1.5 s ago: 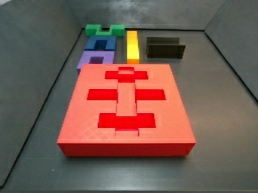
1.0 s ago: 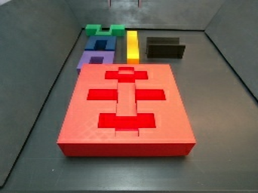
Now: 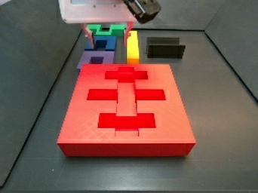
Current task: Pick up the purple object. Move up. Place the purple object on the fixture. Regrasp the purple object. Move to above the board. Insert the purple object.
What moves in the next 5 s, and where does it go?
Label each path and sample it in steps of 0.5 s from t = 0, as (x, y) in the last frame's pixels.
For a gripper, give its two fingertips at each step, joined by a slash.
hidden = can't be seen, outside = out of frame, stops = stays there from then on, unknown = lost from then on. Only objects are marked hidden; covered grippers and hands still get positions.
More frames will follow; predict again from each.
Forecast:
purple U-shaped block: (96, 62) (96, 62) (96, 62) (96, 62) (98, 62) (98, 61) (97, 61) (99, 58) (103, 47) (112, 38) (125, 30)
gripper: (124, 46)/(95, 47) (126, 59)/(97, 59) (124, 67)/(97, 66) (123, 70)/(96, 69) (116, 70)/(104, 70) (115, 69)/(103, 69) (114, 69)/(101, 69) (116, 65)/(104, 64) (116, 53)/(103, 52) (131, 43)/(118, 43) (144, 34)/(131, 35)

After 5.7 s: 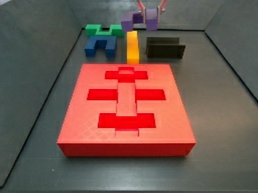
purple U-shaped block: (139, 20) (147, 19) (154, 22) (158, 25) (160, 26) (162, 27) (166, 29) (167, 32) (170, 33) (169, 35) (168, 37)
gripper: (158, 22)/(145, 23) (167, 21)/(154, 22) (173, 19)/(160, 21) (174, 26)/(162, 26) (178, 23)/(166, 23) (181, 22)/(168, 22) (185, 22)/(173, 23) (186, 27)/(174, 27) (191, 27)/(179, 28) (189, 32)/(177, 32) (186, 33)/(174, 33)

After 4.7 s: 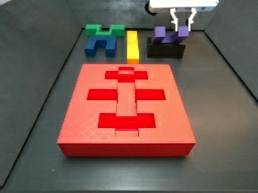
gripper: (188, 32)/(176, 32) (186, 34)/(174, 34) (190, 37)/(168, 37) (196, 32)/(170, 32) (196, 32)/(170, 30) (194, 33)/(169, 30) (192, 33)/(167, 29) (195, 33)/(170, 29) (196, 32)/(170, 29) (197, 35)/(171, 31) (194, 41)/(169, 37)

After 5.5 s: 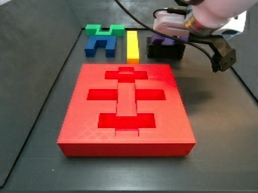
purple U-shaped block: (169, 39) (171, 39) (172, 38) (171, 39) (179, 6) hidden hidden hidden hidden hidden (110, 14)
gripper: (188, 42)/(173, 40) (187, 41)/(176, 39) (188, 42)/(177, 41) (188, 42)/(176, 40) (197, 6)/(184, 5) outside outside outside outside outside outside

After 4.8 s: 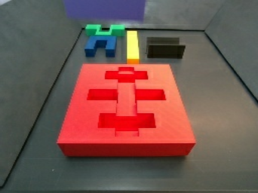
purple U-shaped block: (104, 2) (119, 32) (134, 63) (141, 83) (138, 95) (135, 100) (132, 100) (130, 101) (126, 101) (125, 103) (125, 108)
gripper: outside (166, 33)/(135, 32) (173, 57)/(144, 58) (184, 73)/(157, 74) (175, 89)/(150, 89) (164, 91)/(141, 91) (162, 92)/(138, 93) (164, 94)/(140, 95) (159, 92)/(135, 93) (159, 94)/(135, 95) (158, 98)/(135, 98)

